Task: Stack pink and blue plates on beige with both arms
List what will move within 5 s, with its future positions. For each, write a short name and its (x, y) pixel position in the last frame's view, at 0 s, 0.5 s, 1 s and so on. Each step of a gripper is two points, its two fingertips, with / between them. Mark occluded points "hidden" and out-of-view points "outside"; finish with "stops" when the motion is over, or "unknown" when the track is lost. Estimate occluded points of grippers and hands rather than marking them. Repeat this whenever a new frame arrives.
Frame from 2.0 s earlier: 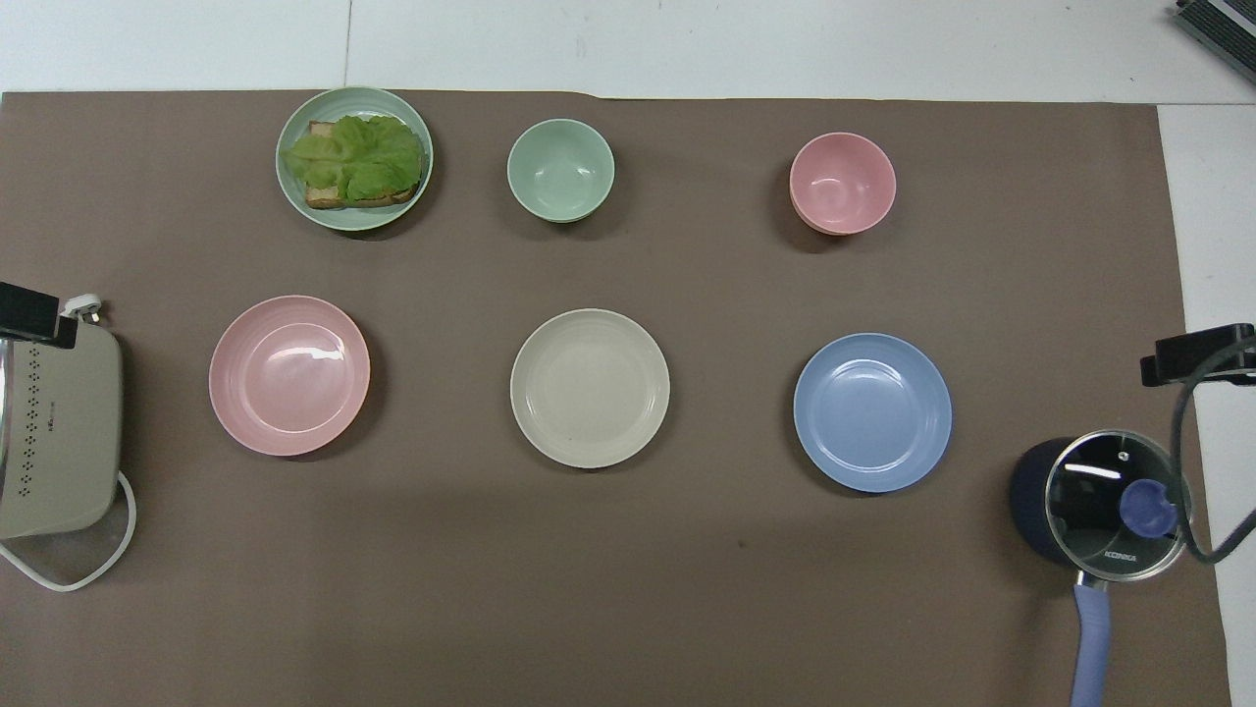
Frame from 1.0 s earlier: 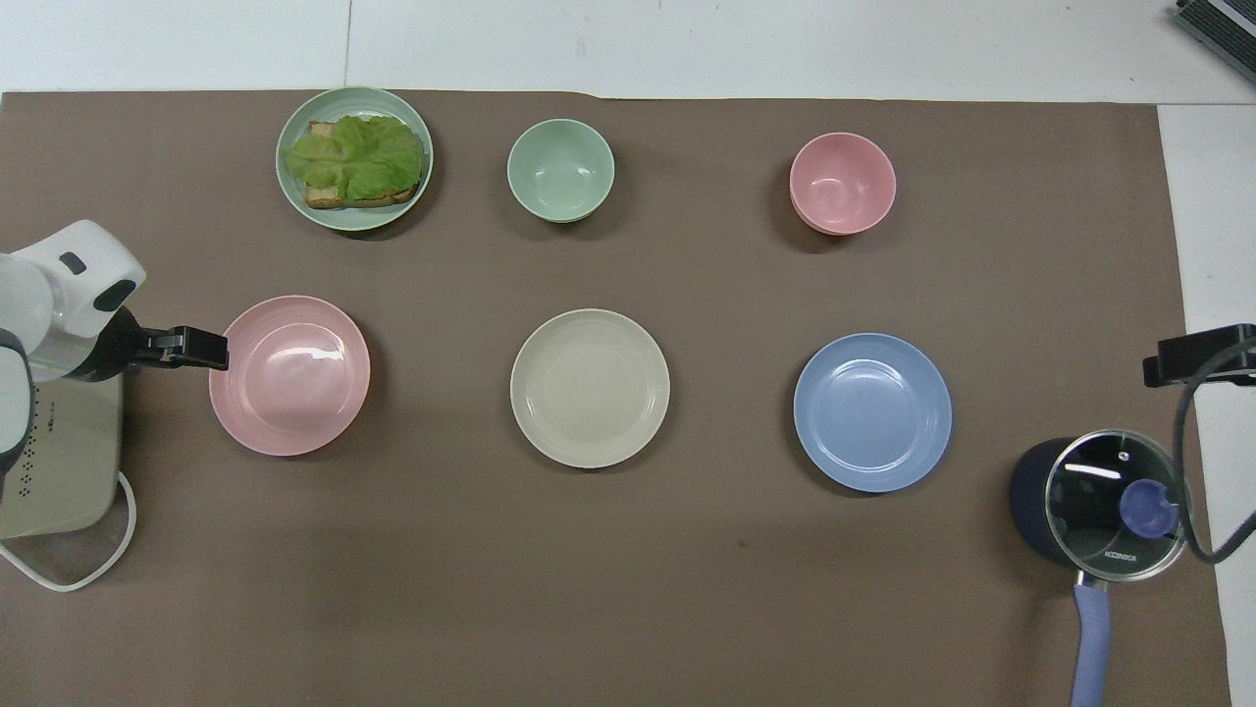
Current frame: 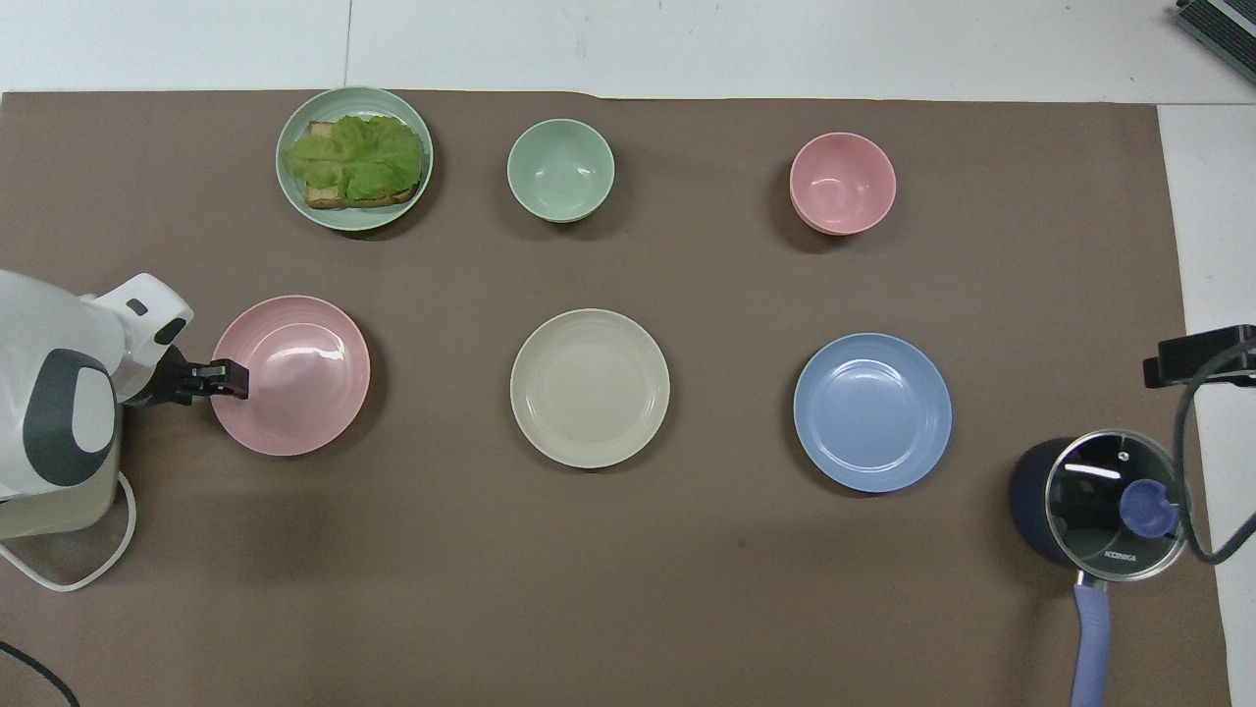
pink plate: (289, 375) (294, 394) (298, 376) (465, 357) (586, 366) (591, 379) stops
robot's left gripper: (239, 388)/(185, 394) (212, 400)/(207, 401) (200, 385)/(196, 385) (380, 371)/(377, 372) (513, 383)/(510, 384) (510, 391)/(506, 393) (525, 374)/(468, 393) (351, 321)/(259, 336) (143, 312)/(34, 325) (102, 328)/outside (102, 328)/outside
robot's right gripper: outside/(1156, 373) outside/(1156, 374) outside/(1157, 374) outside/(1168, 373) outside/(1169, 373) outside/(1169, 373) outside/(1167, 375) (1244, 377)/(1135, 371) (1118, 364)/(1032, 374) (1025, 363)/(957, 381) (979, 368)/(922, 393)

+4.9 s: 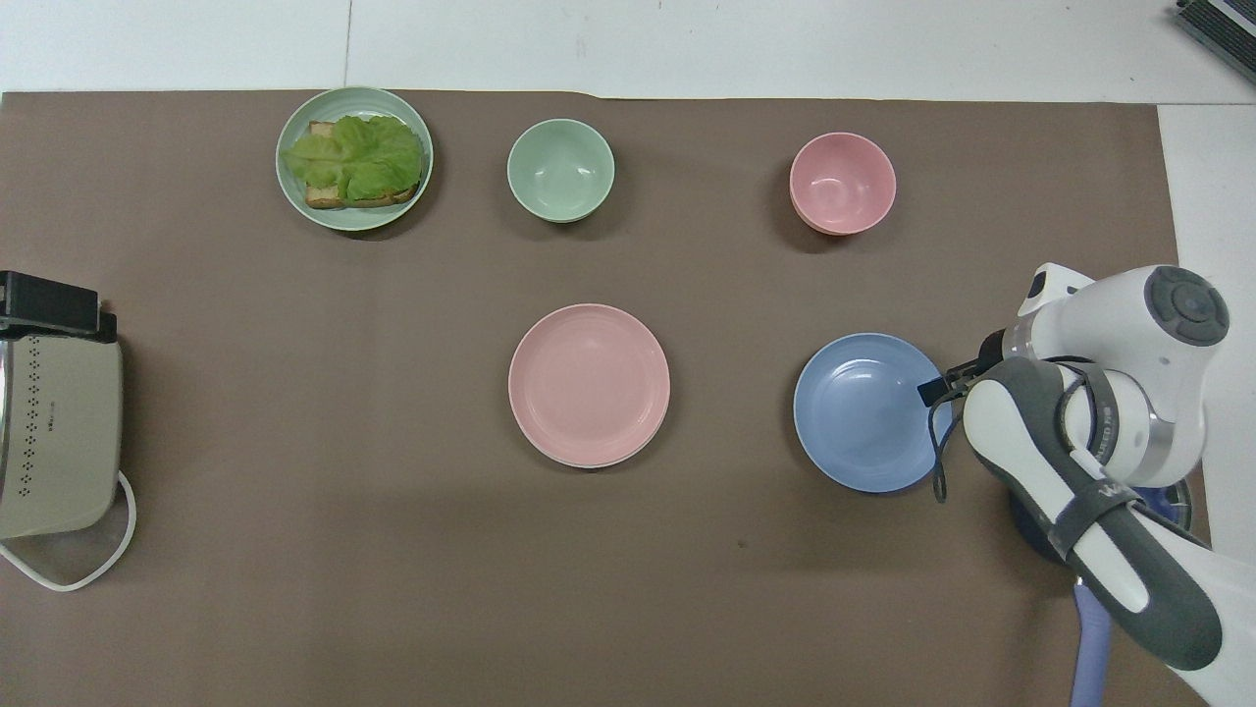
blue plate: (871, 412) (871, 413) (873, 415) (879, 401) (785, 388) (683, 382) (618, 381) (601, 387) (589, 385) stops
robot's right gripper: (982, 366)/(924, 391) (959, 391)/(926, 405) (941, 391)/(936, 393) (959, 372)/(955, 374) (862, 365)/(857, 367) (769, 370)/(764, 370) (698, 383)/(694, 383) (677, 390)/(673, 390) (679, 387)/(657, 387) (756, 328)/(683, 328) (853, 306)/(768, 307)

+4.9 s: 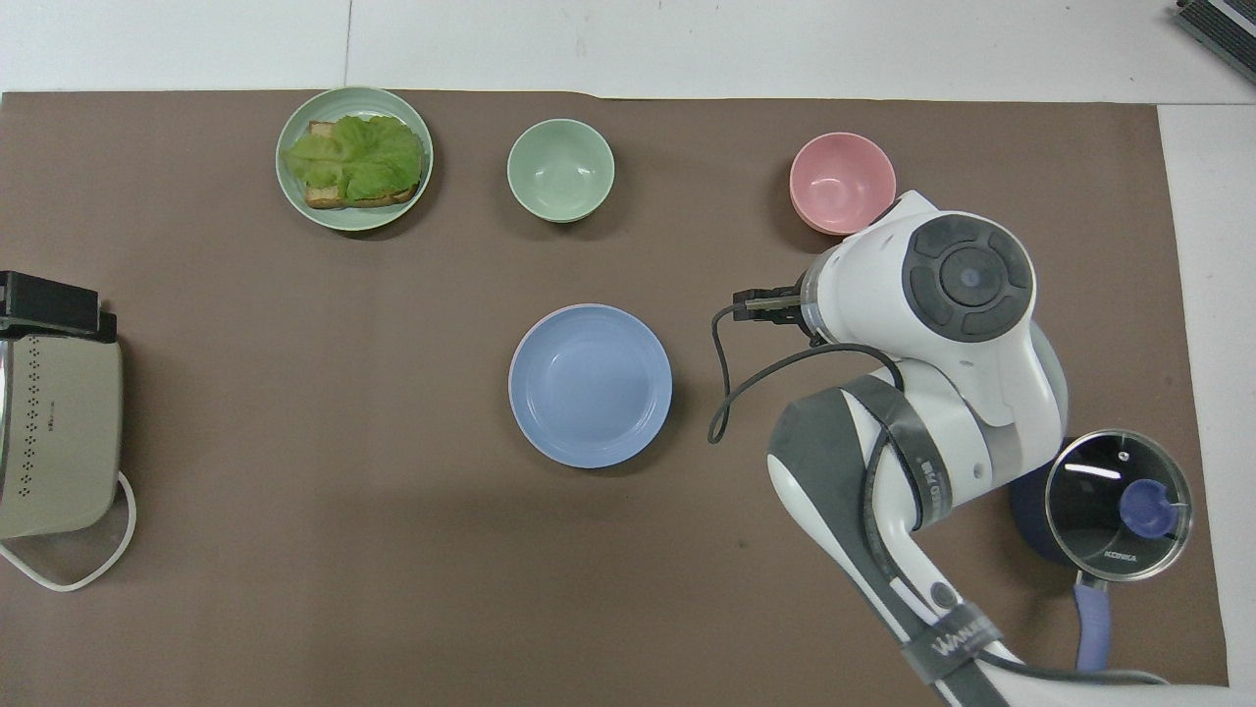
robot's right gripper: (841, 307)/(759, 308) (944, 293)/(845, 287) (1078, 296)/(966, 279) (1248, 315)/(1129, 287) outside/(1180, 333) outside/(1147, 368) (1245, 381)/(1131, 372) (1227, 390)/(1112, 385) (1231, 391)/(1116, 386) (1252, 380)/(1136, 372) (1254, 378)/(1137, 371)

